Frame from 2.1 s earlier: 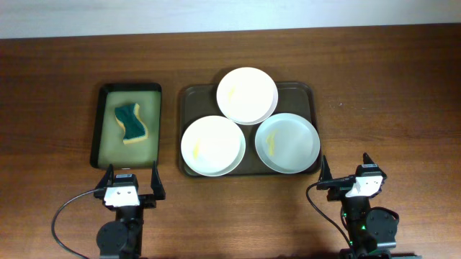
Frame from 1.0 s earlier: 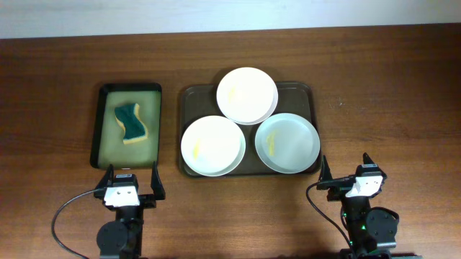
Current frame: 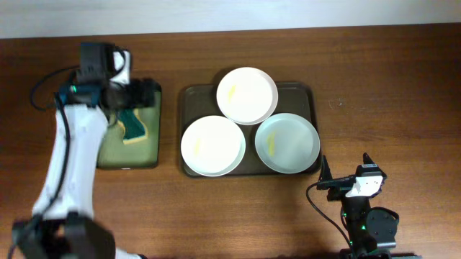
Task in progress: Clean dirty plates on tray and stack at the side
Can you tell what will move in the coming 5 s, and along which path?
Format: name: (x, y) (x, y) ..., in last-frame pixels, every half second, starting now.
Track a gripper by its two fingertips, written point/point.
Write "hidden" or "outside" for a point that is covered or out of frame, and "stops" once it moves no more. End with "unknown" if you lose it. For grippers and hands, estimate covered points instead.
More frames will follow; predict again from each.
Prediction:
green and yellow sponge: (131, 123) (131, 123) (133, 124) (131, 120) (119, 96) (118, 100) (114, 103) (158, 116) (214, 133) (224, 144) (221, 150)
robot's left gripper: (114, 96)/(151, 92) (121, 124)/(151, 115) (132, 125)/(141, 122) (136, 129)/(137, 129) (120, 99)/(121, 99) (118, 103)/(119, 103) (125, 121)/(125, 121) (135, 112)/(135, 112) (217, 131)/(218, 131) (219, 147)/(227, 145) (201, 141)/(226, 136)
robot's right gripper: (325, 157)/(363, 155) (325, 157)/(363, 155) (325, 157)/(363, 155) (325, 157)/(363, 155) (325, 157)/(363, 155) (325, 157)/(363, 155) (325, 157)/(363, 155) (325, 157)/(363, 155) (325, 157)/(363, 155) (325, 157)/(363, 155) (328, 153)/(374, 142)

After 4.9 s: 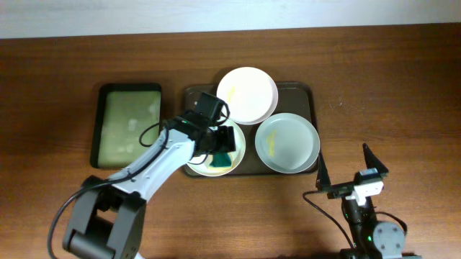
green and yellow sponge: (221, 150) (220, 150) (220, 150) (220, 150) (220, 150) (222, 152) (213, 150) (210, 145) (190, 144) (144, 136) (127, 134)
cream white plate: (213, 145) (213, 145) (213, 145) (214, 145) (214, 145) (215, 145) (212, 145) (211, 145) (209, 144) (218, 121) (220, 116)
robot's left gripper: (210, 145)/(234, 142) (183, 136)/(213, 128) (188, 136)/(206, 132) (188, 136)/(206, 132) (204, 146)/(220, 142) (216, 149)/(227, 146) (185, 143)/(185, 143) (199, 128)/(199, 128) (186, 139)/(186, 139) (143, 115)/(143, 115) (117, 125)/(117, 125)
robot's right gripper: (321, 153)/(362, 145) (310, 109)/(349, 84) (241, 119)/(252, 117) (237, 139)/(245, 137) (242, 137)/(243, 137) (243, 137)/(243, 136) (239, 137)/(239, 137) (240, 137)/(241, 137) (239, 137)/(239, 137) (249, 120)/(250, 120) (224, 92)/(225, 92)

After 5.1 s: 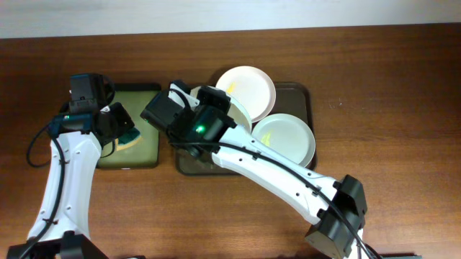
green and yellow sponge: (128, 135) (128, 135) (128, 135) (128, 135) (128, 135) (128, 135) (162, 128) (196, 129) (197, 128) (190, 127) (187, 130)
cream white plate: (220, 117) (210, 119) (302, 69) (352, 90) (352, 93) stops
pale pink plate: (245, 94) (245, 94) (245, 94) (244, 95) (239, 97) (233, 99) (216, 121) (207, 127) (208, 125) (208, 126) (210, 122)
robot's left gripper: (117, 126)/(117, 126) (117, 126)/(117, 126) (118, 126)/(118, 126) (117, 126)/(117, 126) (117, 125)/(117, 125) (117, 125)/(117, 125) (157, 118)/(157, 118) (201, 124)/(201, 124) (189, 125)/(189, 125) (193, 113)/(193, 113) (178, 123)/(178, 123)
robot's right gripper: (222, 93)/(222, 93) (219, 96)/(219, 96) (335, 70)/(335, 70) (376, 97)/(385, 103) (272, 92)/(291, 91) (254, 98)/(262, 96) (236, 116)/(237, 116) (232, 119)/(232, 119) (236, 120)/(236, 120) stops

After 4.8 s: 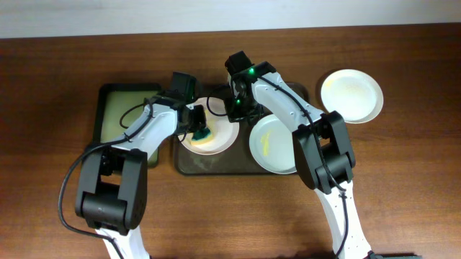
green and yellow sponge: (202, 130) (164, 131) (126, 131) (119, 131) (120, 132) (120, 132) (120, 132) (120, 132) (123, 131) (177, 111) (193, 127)
pale pink plate: (208, 126) (213, 116) (219, 106) (255, 102) (299, 99) (343, 96) (352, 96) stops
light blue plate: (281, 144) (281, 144) (280, 144) (280, 144) (280, 144) (280, 144) (280, 144) (277, 144) (261, 142) (212, 135) (210, 137)
robot's left gripper: (195, 124)/(195, 124) (150, 102)/(150, 102) (108, 123)/(108, 123) (110, 125)/(110, 125) (110, 125)/(110, 125) (110, 125)/(110, 125) (110, 125)/(110, 125) (110, 125)/(110, 125) (110, 125)/(110, 125) (171, 107)/(171, 107) (190, 120)/(190, 120)
robot's right gripper: (237, 120)/(237, 120) (236, 118)/(236, 118) (228, 86)/(228, 86) (222, 83)/(222, 83) (366, 56)/(367, 56) (366, 93)/(379, 100) (297, 121)/(310, 119) (296, 135)/(307, 132) (285, 140)/(293, 139) (241, 129)/(241, 129) (239, 136)/(245, 136)

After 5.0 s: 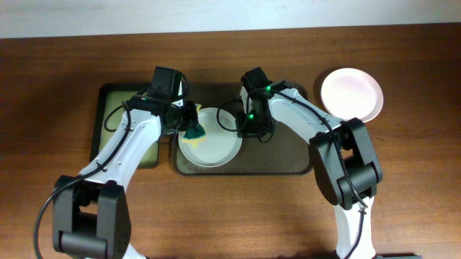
green and yellow sponge: (193, 127) (201, 134) (194, 135) (174, 133) (152, 131) (130, 129) (156, 120) (192, 127) (206, 132) (161, 112) (133, 129)
light blue plate: (210, 137) (209, 137) (206, 136) (211, 129) (221, 118) (232, 106) (230, 122) (223, 131) (218, 132) (220, 134) (223, 104)
robot's left gripper: (190, 120)/(190, 120) (200, 132)/(200, 132) (203, 133)/(203, 133) (174, 123)/(174, 123) (122, 112)/(122, 112) (123, 122)/(123, 122) (142, 116)/(142, 116) (189, 114)/(189, 114) (203, 127)/(203, 127) (150, 104)/(150, 104) (125, 122)/(125, 122)
robot's right gripper: (239, 136)/(245, 136) (238, 133)/(238, 133) (237, 132)/(237, 132) (231, 133)/(231, 133) (253, 106)/(254, 106) (231, 85)/(231, 85) (262, 102)/(263, 102) (249, 127)/(250, 127) (248, 127)/(248, 127) (249, 127)/(249, 127) (231, 82)/(231, 81)

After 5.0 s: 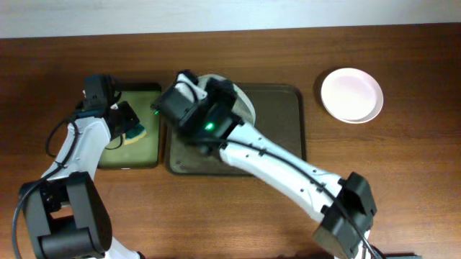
light blue plate: (223, 104) (225, 96) (248, 103) (306, 99) (352, 95) stops
robot's left gripper: (125, 122)/(125, 122) (109, 129)/(137, 111) (98, 116)/(128, 97) stops
robot's right gripper: (231, 82)/(231, 81) (230, 68)/(230, 68) (246, 79)/(246, 79) (370, 73)/(370, 73) (372, 92)/(396, 106) (342, 110)/(380, 109) (317, 133)/(353, 125) (310, 148)/(347, 133) (307, 163)/(345, 145) (322, 158)/(360, 154) (323, 157)/(361, 154)

